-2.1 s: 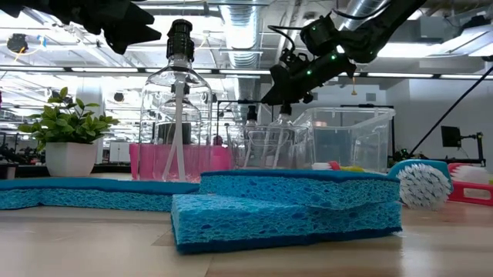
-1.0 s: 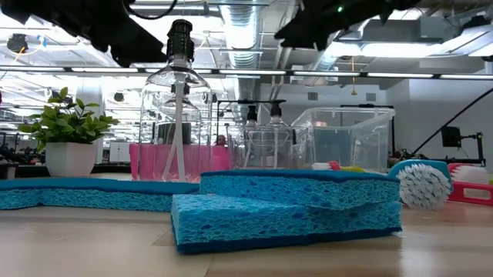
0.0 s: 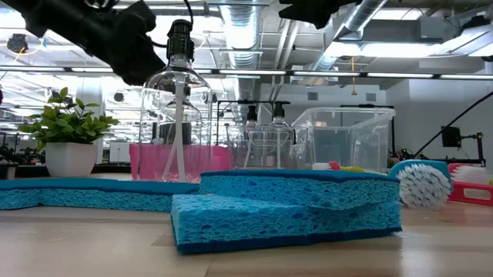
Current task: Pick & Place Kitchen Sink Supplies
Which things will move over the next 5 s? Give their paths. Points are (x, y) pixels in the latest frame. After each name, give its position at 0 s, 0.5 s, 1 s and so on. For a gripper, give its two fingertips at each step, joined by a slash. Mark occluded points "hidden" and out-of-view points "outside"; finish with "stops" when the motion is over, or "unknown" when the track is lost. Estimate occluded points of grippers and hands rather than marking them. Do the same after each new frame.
clear soap dispenser with black pump: (180, 131) (180, 131) (179, 116) (202, 71) (218, 62) (239, 76) (239, 107) (246, 120) (267, 135) (263, 135) (263, 135)
robot's left gripper: (178, 88)/(180, 84) (191, 88)/(193, 85) (190, 73)/(190, 70) (188, 23)/(188, 18) (202, 17)/(204, 14) (231, 45)/(235, 42) (233, 76)/(239, 74) (234, 80)/(240, 78) (234, 80)/(240, 78) (234, 80)/(240, 78) (231, 54)/(236, 51)
robot's right gripper: outside/(279, 12) (280, 3)/(279, 15) (280, 3)/(280, 16) (280, 2)/(280, 17) (283, 19)/(285, 30) (284, 26)/(287, 35) (286, 29)/(289, 38) (286, 29)/(289, 38) (286, 30)/(289, 39) (286, 29)/(289, 38) (287, 22)/(287, 33)

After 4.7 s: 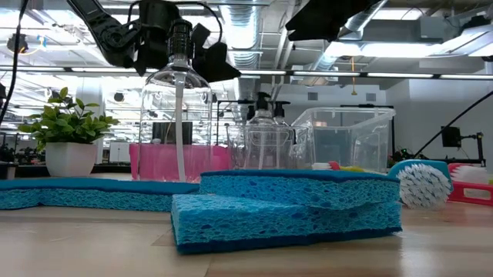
robot's left gripper: (234, 75)/(240, 73) (227, 43)/(229, 37) outside (178, 25)/(167, 10) (164, 20)/(150, 3) (152, 16)/outside stops
robot's right gripper: (286, 27)/(288, 36) (287, 31)/(286, 42) (299, 39)/(293, 52) (299, 31)/(293, 46) (253, 38)/(250, 53) (208, 44)/(210, 59) (197, 58)/(201, 71) (195, 52)/(199, 68) (187, 42)/(192, 60) (187, 35)/(190, 55) (188, 45)/(192, 62)

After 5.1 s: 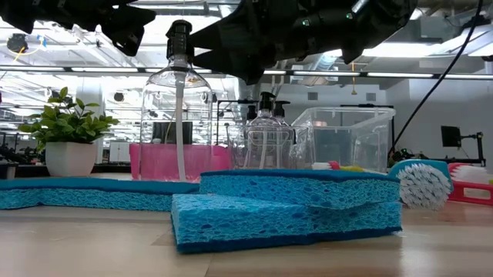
robot's left gripper: (153, 15)/outside (153, 15)/outside (153, 15)/outside (155, 17)/outside (159, 20)/(145, 3) (160, 18)/(146, 1) (165, 21)/(153, 3) (165, 20)/(153, 4) (166, 17)/(153, 0) stops
robot's right gripper: (188, 45)/(192, 62) (189, 47)/(192, 64) (189, 48)/(193, 66) (191, 56)/(195, 74) (191, 56)/(195, 74) (192, 59)/(196, 77) (194, 64)/(197, 80) (193, 63)/(197, 78) (193, 63)/(196, 78) (190, 53)/(195, 73) (186, 41)/(188, 65)

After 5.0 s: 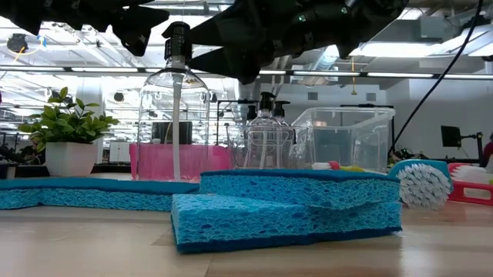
clear soap dispenser with black pump: (174, 111) (174, 111) (174, 110) (178, 107) (189, 99) (184, 122) (149, 137) (155, 149) (159, 159) stops
robot's left gripper: (167, 14)/outside (167, 14)/outside (167, 14)/outside (167, 14)/outside (167, 14)/outside (167, 14)/outside (169, 47)/(162, 35) (167, 52)/(160, 41) stops
robot's right gripper: (186, 41)/(188, 65) (161, 60)/(168, 81) (147, 56)/(156, 75) (152, 64)/(157, 74) (174, 29)/(175, 41) (214, 0)/(214, 1) (223, 46)/(222, 51) (212, 96)/(213, 101) (192, 103)/(196, 104) (170, 133)/(179, 128) (178, 169)/(184, 160)

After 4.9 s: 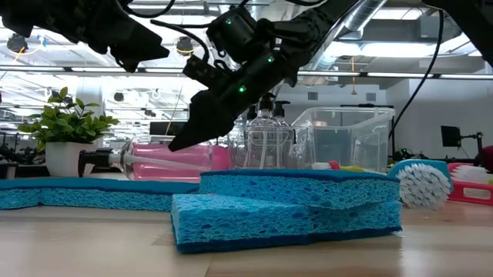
clear soap dispenser with black pump: (155, 159) (169, 159) (183, 158) (185, 158) (186, 158) (186, 158) (184, 158) (194, 157) (230, 140) (253, 100) (268, 53)
robot's left gripper: (167, 53)/(159, 42) (167, 52)/(160, 41) (167, 52)/(160, 41) (167, 52)/(160, 41) (167, 52)/(160, 41) (167, 51)/(160, 40) (167, 51)/(160, 40) (167, 51)/(160, 40) (167, 51)/(160, 40) (171, 59)/(169, 52) (171, 59)/(174, 54)
robot's right gripper: (175, 163)/(182, 155) (194, 186)/(197, 176) (216, 199)/(215, 189) (219, 200)/(217, 192) (222, 200)/(219, 194) (222, 200)/(219, 195) (220, 203)/(217, 197) (224, 175)/(220, 174) (259, 131)/(249, 137) (292, 95)/(276, 108) (297, 41)/(280, 60)

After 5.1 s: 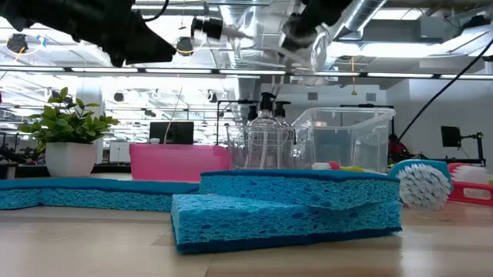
clear soap dispenser with black pump: (270, 42) (266, 0) (265, 0) (264, 0) (263, 0) (263, 0) (262, 0) (253, 2) (248, 2) (248, 2) (238, 29)
robot's left gripper: (172, 57)/(175, 51) (180, 1)/outside outside outside outside outside outside outside outside outside outside
robot's right gripper: (297, 30)/(280, 50) outside outside outside outside outside outside outside/(246, 3) outside/(244, 6) stops

